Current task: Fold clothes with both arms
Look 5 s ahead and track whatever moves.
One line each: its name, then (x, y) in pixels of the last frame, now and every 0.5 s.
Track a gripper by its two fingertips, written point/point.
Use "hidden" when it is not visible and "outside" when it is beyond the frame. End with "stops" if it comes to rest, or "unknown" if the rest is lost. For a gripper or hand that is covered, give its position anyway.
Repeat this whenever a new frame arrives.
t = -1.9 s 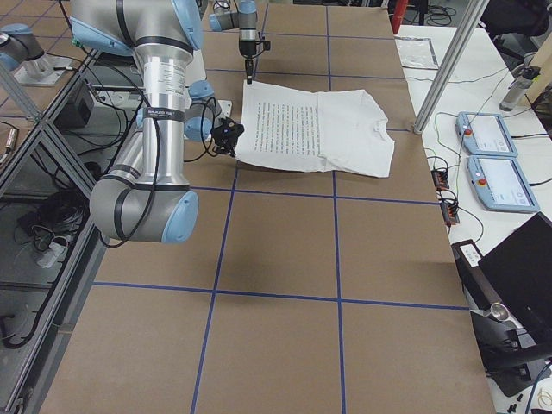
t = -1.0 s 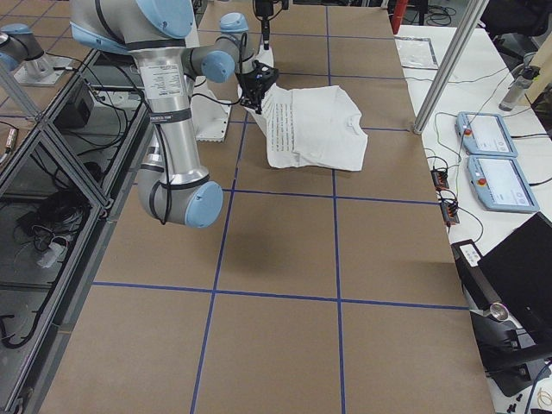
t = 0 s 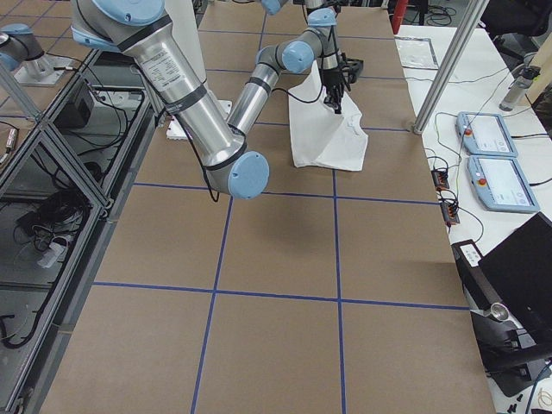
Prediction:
white printed t-shirt: (326, 123) (327, 126) (328, 129) (328, 129) (328, 129) (328, 129) (328, 129) (328, 129) (328, 129) (323, 121) (324, 112)
robot's left gripper: (321, 52)/(322, 52) (338, 73)/(338, 73) (342, 83)/(342, 83) (338, 78)/(338, 83) (317, 69)/(316, 76) (298, 80)/(298, 86) (296, 85)/(296, 91) (297, 89)/(297, 94) (297, 91)/(297, 92) (300, 83)/(300, 83) (324, 64)/(324, 64)
robot's right gripper: (338, 113)/(338, 114) (358, 129)/(358, 129) (361, 145)/(361, 145) (361, 142)/(359, 150) (360, 136)/(358, 150) (359, 135)/(358, 149) (359, 135)/(357, 149) (358, 134)/(356, 149) (358, 134)/(356, 149) (357, 134)/(355, 148) (355, 129)/(353, 144)

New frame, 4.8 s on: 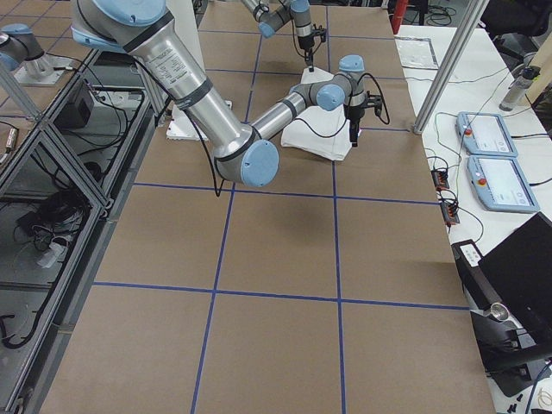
white printed t-shirt: (320, 116) (330, 107) (340, 99) (345, 95) stops
robot's left gripper: (312, 72)/(312, 72) (344, 59)/(344, 59) (364, 56)/(363, 58) (361, 49)/(359, 58) (359, 46)/(356, 56) stops
robot's right gripper: (356, 132)/(355, 146) (353, 125)/(352, 140) (350, 121)/(349, 136) (350, 112)/(348, 126) (348, 108)/(348, 122) (348, 110)/(349, 122) (349, 113)/(350, 122) (348, 116)/(349, 122) stops

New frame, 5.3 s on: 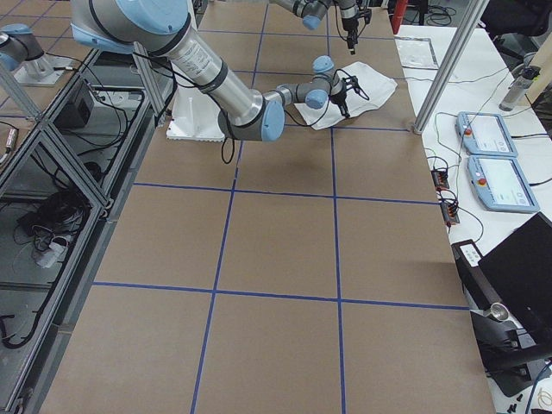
white printed t-shirt: (343, 95) (334, 106) (324, 117) (319, 122) stops
robot's right gripper: (347, 117)/(347, 117) (328, 124)/(328, 124) (304, 133)/(304, 134) (290, 136)/(290, 136) (291, 130)/(290, 137) (307, 117)/(306, 130) (307, 122)/(308, 132) (303, 127)/(305, 136) (301, 130)/(302, 139) (299, 132)/(301, 140) (297, 134)/(300, 142)

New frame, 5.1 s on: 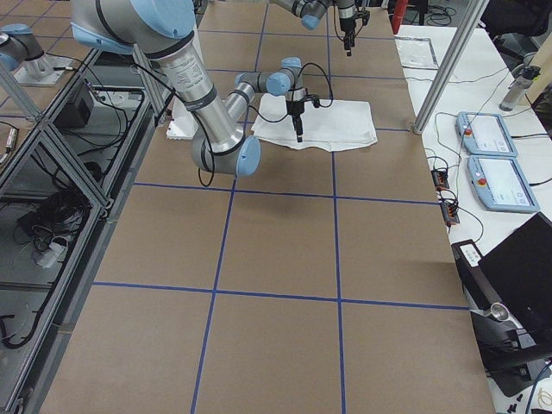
robot's right gripper: (297, 135)/(300, 143) (293, 145)/(297, 153) (295, 144)/(300, 152) (302, 127)/(306, 137) (297, 124)/(300, 134) (293, 129)/(296, 137) (294, 132)/(295, 137) (293, 133)/(294, 136) (292, 135)/(293, 138) (292, 137)/(293, 140) (292, 140)/(292, 140)

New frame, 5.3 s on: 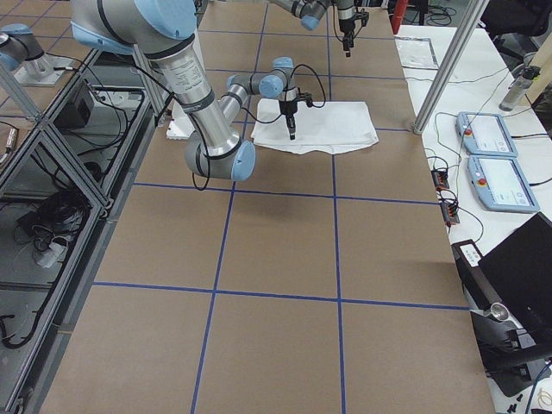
robot's left gripper: (351, 49)/(347, 58) (351, 49)/(348, 58) (351, 49)/(348, 58) (351, 48)/(348, 57) (347, 48)/(344, 56) (326, 58)/(323, 63) (294, 71)/(294, 73) (270, 89)/(273, 90) (261, 100)/(265, 102) (261, 104)/(264, 107) (261, 106)/(263, 108)
robot's right gripper: (293, 140)/(293, 140) (292, 150)/(292, 150) (292, 152)/(293, 154) (296, 131)/(299, 143) (300, 111)/(303, 126) (299, 107)/(305, 123) (289, 117)/(288, 136) (281, 128)/(276, 148) stops

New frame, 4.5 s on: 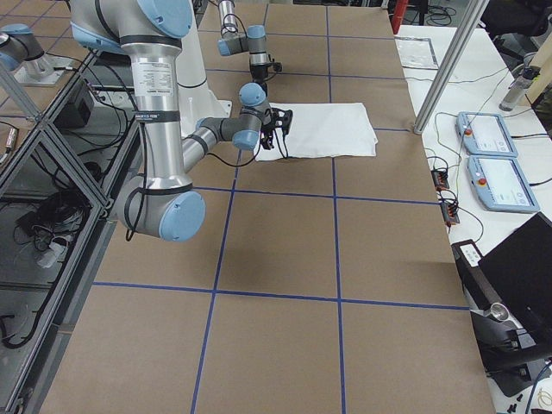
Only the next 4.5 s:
robot's right gripper: (278, 128)/(273, 147) (277, 129)/(272, 148) (277, 129)/(272, 148) (277, 129)/(272, 149) (274, 132)/(268, 151) (270, 136)/(260, 153) (268, 138)/(257, 154) (267, 139)/(255, 155) (259, 141)/(245, 155) (258, 136)/(242, 147)

